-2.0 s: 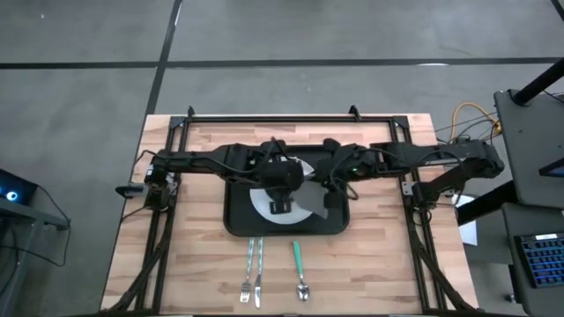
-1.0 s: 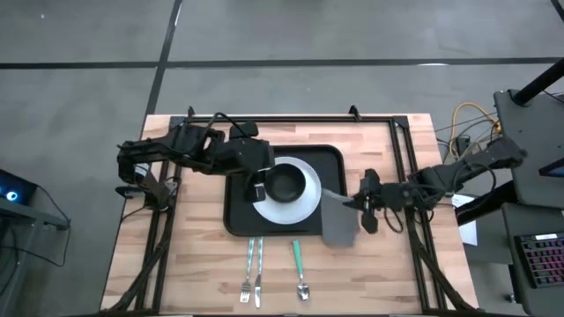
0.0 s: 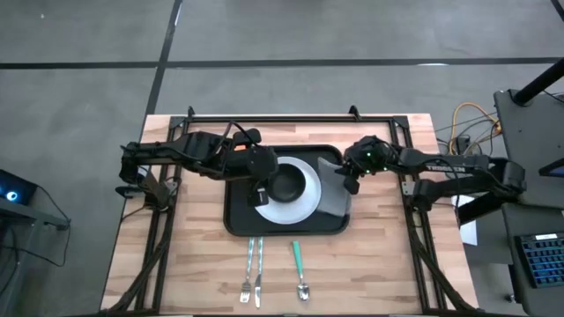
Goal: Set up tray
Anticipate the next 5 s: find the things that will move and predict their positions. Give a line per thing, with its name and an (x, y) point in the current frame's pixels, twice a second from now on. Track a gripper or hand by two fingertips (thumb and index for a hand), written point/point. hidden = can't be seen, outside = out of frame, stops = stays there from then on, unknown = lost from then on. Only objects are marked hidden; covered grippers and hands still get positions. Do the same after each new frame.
robot's left gripper: (271, 164)/(273, 172) (271, 164)/(273, 173) (271, 164)/(272, 173) (271, 164)/(272, 173) (271, 164)/(272, 173) (270, 165)/(272, 174) (264, 188)/(265, 196) (246, 196)/(249, 204) (245, 203)/(248, 209) (244, 204)/(247, 210) (244, 208)/(248, 214)
robot's right gripper: (334, 171)/(334, 171) (329, 171)/(330, 164) (329, 176)/(331, 166) (326, 184)/(328, 177) (314, 188)/(316, 180) (320, 181)/(322, 173) (328, 208)/(329, 200) (335, 220)/(334, 211) (334, 220)/(333, 210) (333, 222)/(330, 213) (318, 230)/(313, 221)

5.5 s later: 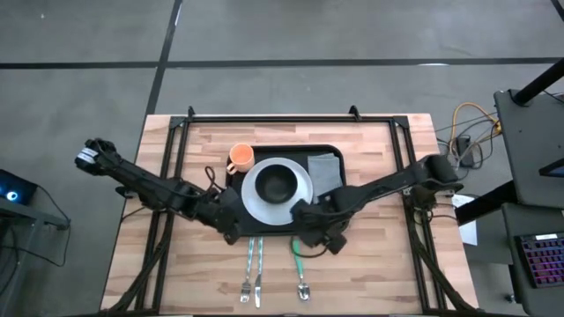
robot's left gripper: (238, 217)/(241, 222) (239, 211)/(244, 215) (248, 248)/(251, 250) (251, 265)/(256, 268) (246, 264)/(252, 266) (231, 241)/(237, 244) (226, 219)/(232, 222) (220, 208)/(225, 211) stops
robot's right gripper: (312, 240)/(305, 232) (296, 237)/(288, 230) (308, 221)/(301, 215) (326, 203)/(321, 194) (328, 231)/(320, 224) (298, 253)/(291, 250) (268, 264)/(261, 261) (255, 268)/(248, 265) (250, 270)/(244, 267) stops

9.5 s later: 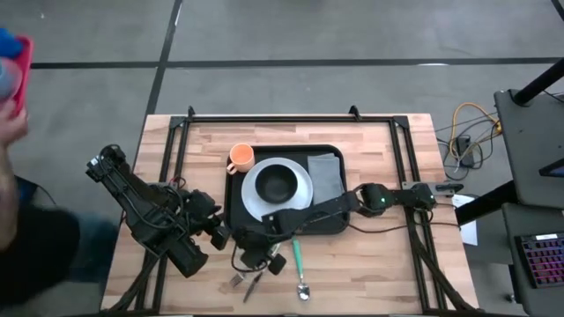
fork: (256, 263) (256, 264) (255, 264) (261, 260) (277, 263) (290, 241) (302, 211) (313, 180) (318, 176) (318, 184) (320, 186)
red tray with dishes: (9, 74) (35, 14) hidden hidden hidden hidden hidden hidden hidden hidden hidden
human hand: (13, 102)/(23, 108) (65, 19)/(74, 28) outside outside outside outside outside outside outside outside outside
robot's left gripper: (222, 207)/(227, 212) (222, 207)/(227, 212) (223, 209)/(228, 213) (224, 207)/(228, 212) (219, 193)/(223, 198) (209, 176)/(213, 181) stops
robot's right gripper: (250, 263)/(247, 260) (254, 265)/(249, 260) (253, 262)/(252, 261) (256, 258)/(255, 258) (274, 255)/(274, 254) (281, 239)/(281, 239) (314, 176)/(315, 176) (326, 160)/(326, 160) (316, 175)/(316, 175) (315, 183)/(316, 183) (314, 187)/(319, 186)

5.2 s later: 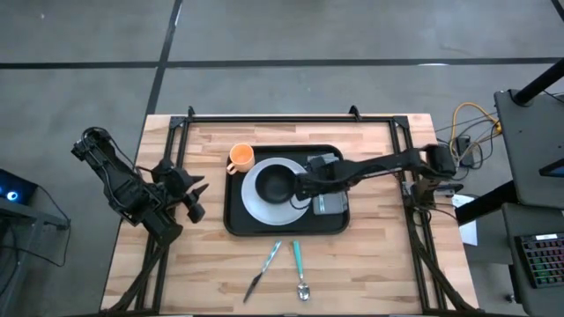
table knife: (262, 271) (262, 271) (262, 271) (262, 271) (262, 271) (262, 272) (263, 272) (264, 272) (270, 259) (280, 237) (293, 187)
robot's right gripper: (312, 185)/(318, 183) (290, 234)/(288, 228) (274, 256)/(270, 252) (269, 264)/(263, 259) (265, 267)/(259, 261) (267, 274)/(261, 269) (267, 273)/(263, 269) (266, 272)/(266, 272) (267, 269)/(267, 269) (281, 237)/(281, 237) (296, 185)/(296, 185)

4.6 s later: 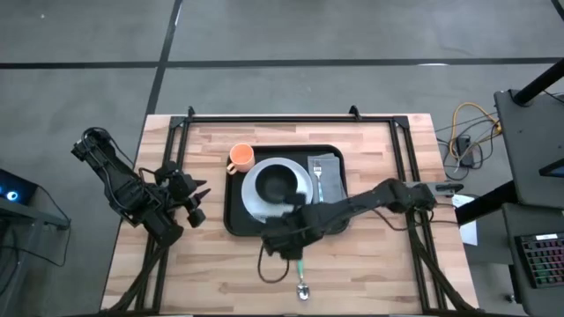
table knife: (282, 232) (296, 176) (315, 175) (323, 182) stops
robot's left gripper: (207, 182)/(211, 188) (206, 187)/(209, 192) (204, 187)/(208, 192) (204, 186)/(207, 192) (204, 186)/(207, 192) (204, 187)/(207, 192) (204, 187)/(207, 193) (204, 190)/(207, 196) (205, 191)/(208, 197) stops
robot's right gripper: (285, 224)/(285, 224) (300, 179)/(300, 179) (317, 174)/(317, 174) (326, 182)/(326, 182) (326, 185)/(326, 185) (323, 188)/(326, 188) (324, 180)/(327, 179) (319, 218)/(318, 213) (306, 238)/(299, 236) (300, 250)/(293, 251) (304, 277)/(296, 279)

